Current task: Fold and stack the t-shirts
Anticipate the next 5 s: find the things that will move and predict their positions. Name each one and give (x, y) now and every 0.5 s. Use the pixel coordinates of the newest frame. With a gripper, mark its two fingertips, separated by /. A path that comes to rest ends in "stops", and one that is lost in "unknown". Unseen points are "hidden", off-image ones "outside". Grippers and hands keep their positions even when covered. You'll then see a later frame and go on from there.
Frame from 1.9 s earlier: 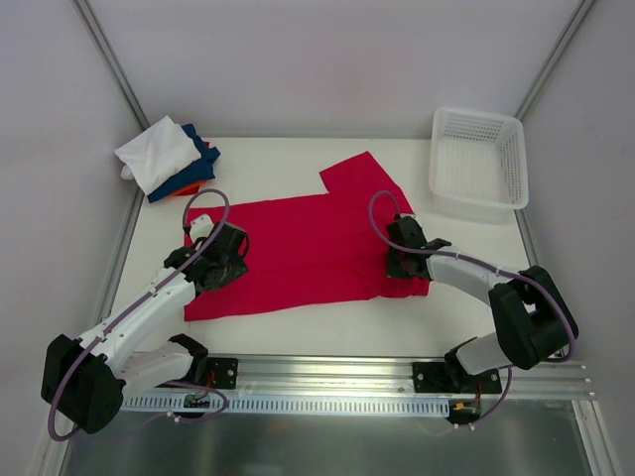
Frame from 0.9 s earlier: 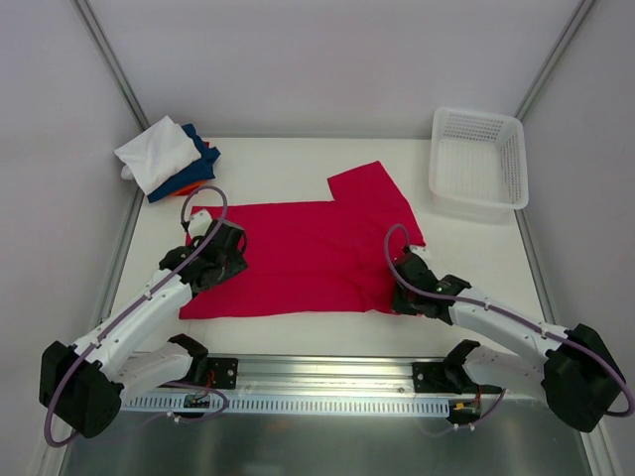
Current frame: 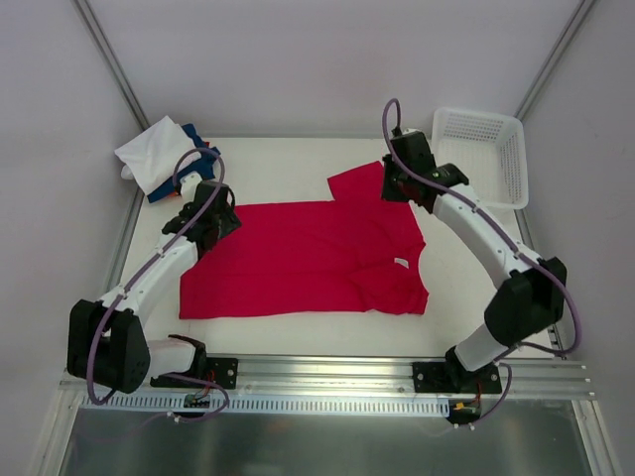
robot's left gripper: (214, 231)/(231, 221) (205, 211)/(218, 203) (196, 211)/(208, 203) (197, 212)/(209, 205) (197, 212)/(210, 204) (197, 209)/(210, 201) (198, 208)/(211, 201) (197, 208)/(211, 201) (188, 206)/(201, 198) (185, 217)/(196, 210) (192, 214)/(203, 206)
robot's right gripper: (383, 193)/(387, 194) (389, 154)/(393, 154) (393, 163)/(399, 165) (387, 169)/(395, 171) (373, 167)/(382, 165) (378, 173)/(386, 174) (383, 172)/(392, 174) (381, 176)/(382, 176) stops

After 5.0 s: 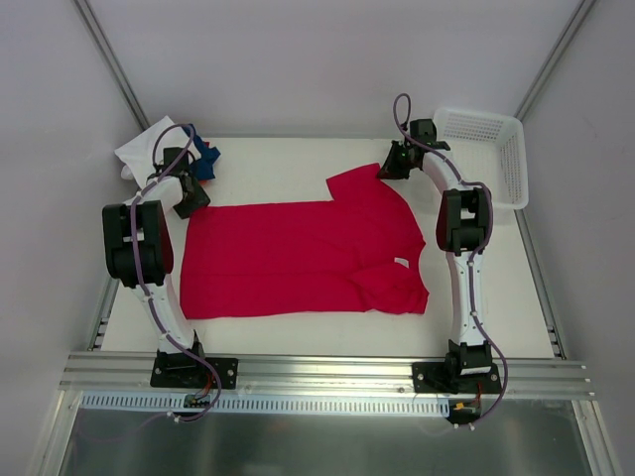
red t-shirt: (314, 253) (313, 252) (313, 252) (313, 252) (310, 254) (309, 256) (307, 262) (306, 274) (308, 279) stops
robot's left gripper: (192, 214)/(203, 206) (194, 212)/(198, 209) (196, 210)/(197, 210) (198, 211)/(199, 211) (197, 208)/(198, 208) (193, 217)/(194, 217) (189, 232)/(189, 231) (186, 246)/(187, 246) (184, 260)/(185, 260) (185, 270)/(186, 269) (188, 284)/(188, 284)
robot's right gripper: (378, 178)/(378, 178) (378, 179)/(378, 179) (378, 181)/(378, 181) (380, 181)/(380, 181) (385, 173)/(385, 173) (392, 178)/(392, 178) (397, 200)/(397, 200) (408, 230)/(408, 230) (415, 251)/(415, 251) (416, 269)/(416, 269) (421, 286)/(421, 286)

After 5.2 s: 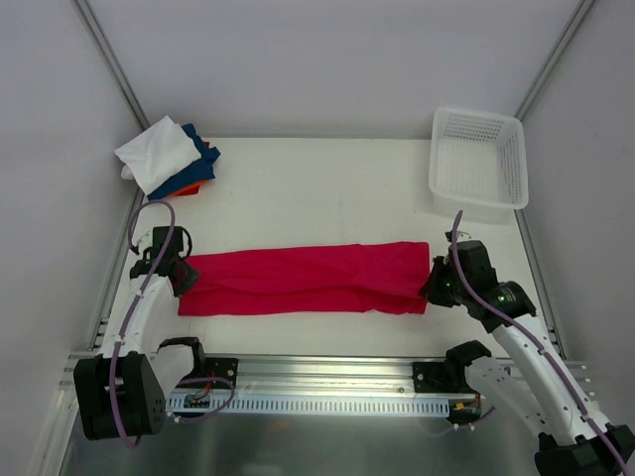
red t-shirt: (311, 280) (311, 280) (311, 280) (311, 279) (312, 279) (312, 278) (311, 274) (309, 272) (313, 271) (317, 269) (321, 267)
robot's left gripper: (188, 285)/(188, 284) (180, 289)/(193, 277) (182, 264)/(197, 250) (208, 259)/(223, 250) (220, 270)/(223, 269) (229, 263)/(230, 262) (239, 282)/(239, 281) (249, 299)/(250, 298) (272, 311)/(273, 311) (281, 308)/(281, 308) (280, 307)/(281, 307)
robot's right gripper: (421, 292)/(421, 292) (414, 299)/(426, 302) (410, 279)/(412, 279) (384, 265)/(384, 265) (381, 267)/(381, 267) (381, 274)/(381, 274) (374, 257)/(374, 257) (367, 225)/(367, 225) (360, 205)/(360, 205) (367, 195)/(367, 195) (389, 218)/(389, 218)

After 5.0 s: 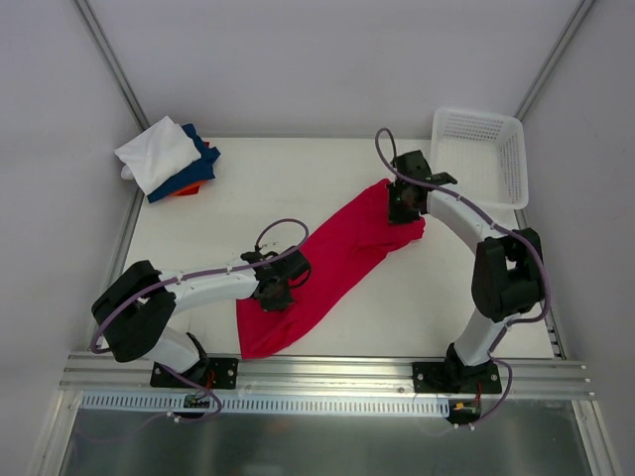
red t-shirt: (321, 267) (321, 268) (321, 270) (320, 263) (319, 258) (318, 253) (319, 250) (321, 249) (325, 249) (328, 250) (331, 250)
robot's left gripper: (280, 307)/(281, 307) (280, 306)/(280, 305) (280, 303)/(281, 302) (278, 302)/(278, 302) (272, 307)/(276, 306) (271, 307)/(281, 305) (272, 319)/(283, 318) (300, 321)/(311, 322) (321, 325)/(331, 327) (340, 321)/(351, 324) (339, 298)/(355, 302)
robot's right gripper: (390, 223)/(390, 223) (389, 224)/(389, 224) (383, 226)/(383, 226) (375, 213)/(375, 213) (368, 196)/(368, 196) (364, 190)/(364, 190) (353, 183)/(353, 183) (342, 182)/(342, 182) (337, 179)/(337, 179) (335, 176)/(335, 176) (342, 173)/(344, 174)

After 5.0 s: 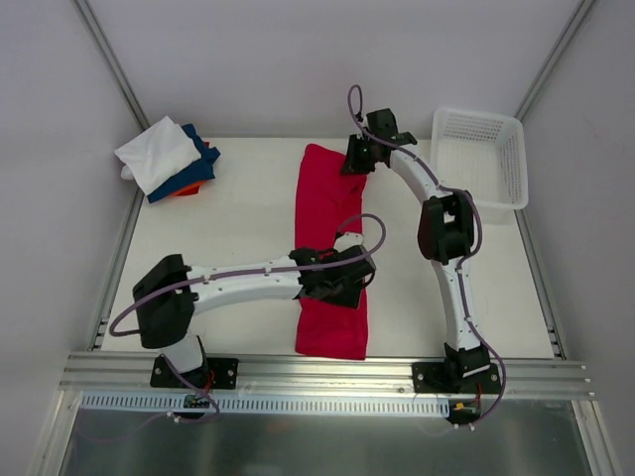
robot's left gripper: (339, 298)/(355, 302) (300, 273)/(323, 278) (273, 268)/(300, 270) (260, 271)/(289, 272) (262, 279)/(290, 279) (264, 305)/(288, 304) (277, 325)/(300, 326) (280, 325)/(303, 326) (285, 327)/(307, 328) (296, 334)/(314, 335) (304, 344)/(315, 345)
robot's right gripper: (342, 173)/(344, 174) (365, 170)/(372, 170) (389, 208)/(403, 207) (388, 255)/(403, 253) (380, 291)/(398, 288) (368, 314)/(386, 309) (362, 325)/(378, 321) (364, 330)/(382, 328) (357, 337)/(374, 336) (352, 342)/(368, 341) (353, 343)/(364, 342)

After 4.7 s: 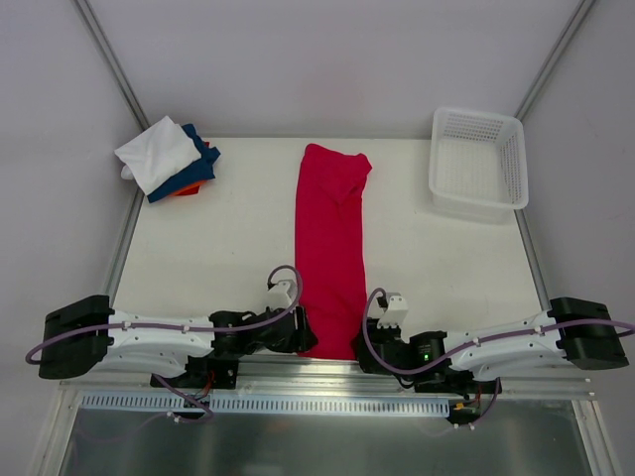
red t-shirt: (331, 251) (331, 254) (331, 255) (331, 255) (331, 255) (331, 255) (331, 255) (331, 251) (331, 237) (332, 226) (332, 221)
robot's left gripper: (300, 339)/(316, 340) (304, 346)/(313, 346) (303, 352)/(314, 353) (298, 353)/(310, 354) (296, 360)/(307, 360) (297, 359)/(305, 359) (306, 358)/(307, 358) (300, 344)/(300, 344) (300, 318)/(301, 318) (297, 275)/(298, 275) (301, 246)/(302, 246)
robot's right gripper: (352, 342)/(366, 342) (356, 344)/(361, 344) (351, 347)/(361, 347) (355, 353)/(365, 353) (356, 354)/(366, 354) (359, 354)/(365, 354) (362, 353)/(362, 353) (364, 343)/(364, 343) (369, 318)/(369, 318) (375, 278)/(375, 278) (369, 249)/(369, 249)

